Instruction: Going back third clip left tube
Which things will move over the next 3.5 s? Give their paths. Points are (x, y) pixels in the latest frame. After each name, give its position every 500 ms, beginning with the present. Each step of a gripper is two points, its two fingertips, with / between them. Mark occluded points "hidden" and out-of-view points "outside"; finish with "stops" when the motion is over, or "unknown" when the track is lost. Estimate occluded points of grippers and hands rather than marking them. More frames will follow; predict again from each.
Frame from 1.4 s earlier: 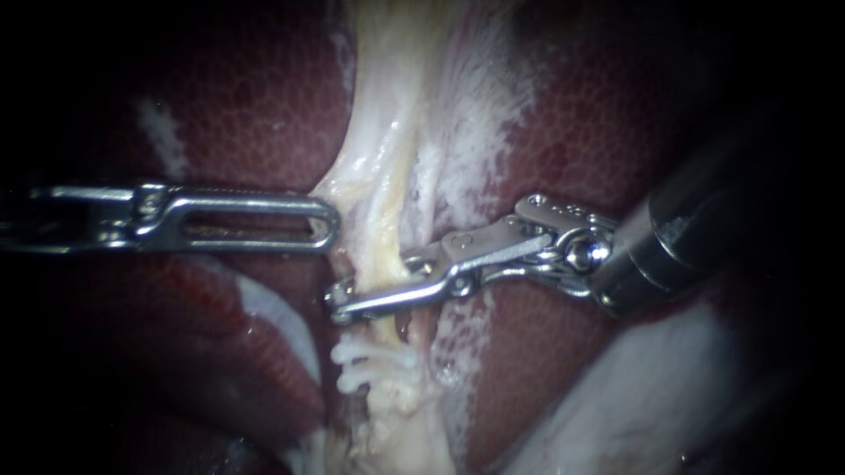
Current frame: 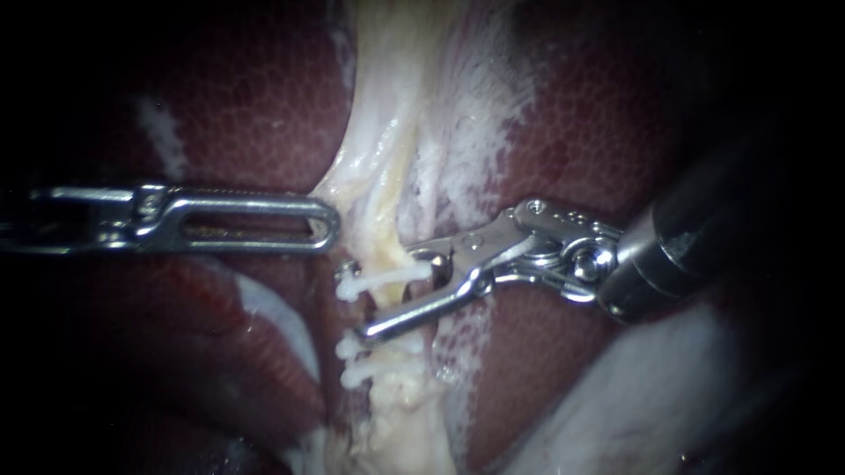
white surgical clip: (384, 278) (384, 277) (383, 279) (383, 281) (383, 282) (383, 283) (388, 282) (401, 279)
left gripper: (339, 224)/(335, 231) (338, 224)/(334, 231) (338, 225)/(334, 232) (338, 226)/(334, 233) (339, 227)/(335, 233) (340, 228)/(336, 234) (349, 229)/(345, 236) (370, 232)/(366, 238)
right gripper: (347, 269)/(362, 336) (347, 263)/(371, 339) (365, 257)/(394, 333) (398, 249)/(429, 326) (448, 237)/(476, 318) (499, 225)/(523, 311) (528, 219)/(549, 307) (523, 221)/(544, 310)

